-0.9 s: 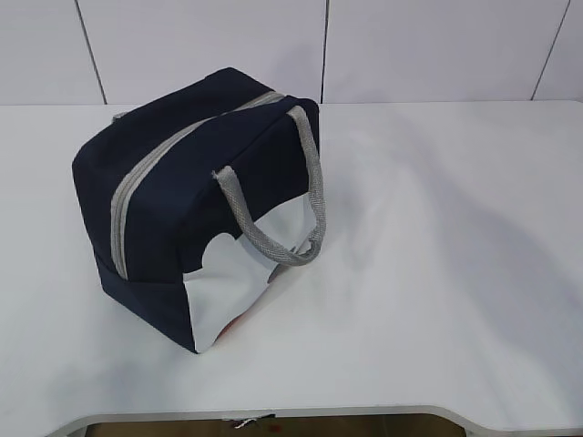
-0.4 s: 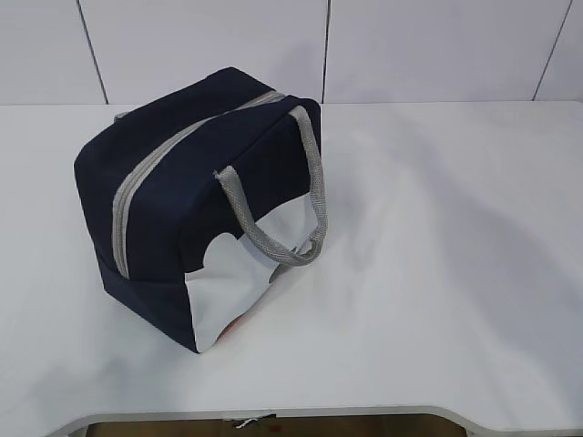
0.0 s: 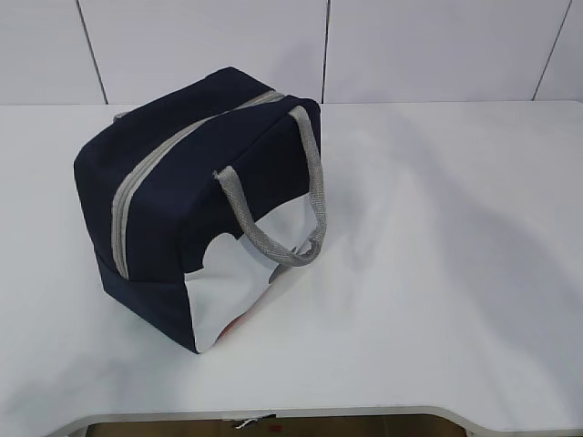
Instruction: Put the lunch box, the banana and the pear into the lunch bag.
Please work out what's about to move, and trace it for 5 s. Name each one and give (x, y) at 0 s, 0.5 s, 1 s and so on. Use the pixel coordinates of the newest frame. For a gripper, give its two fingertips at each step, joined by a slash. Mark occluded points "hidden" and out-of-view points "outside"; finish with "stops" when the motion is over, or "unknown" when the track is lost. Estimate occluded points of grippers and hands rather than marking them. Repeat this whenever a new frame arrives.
robot's right gripper: outside outside outside outside (323, 2)/outside (377, 8)/outside (412, 53)/(448, 34) (427, 12)/outside (461, 51)/(494, 21) outside outside

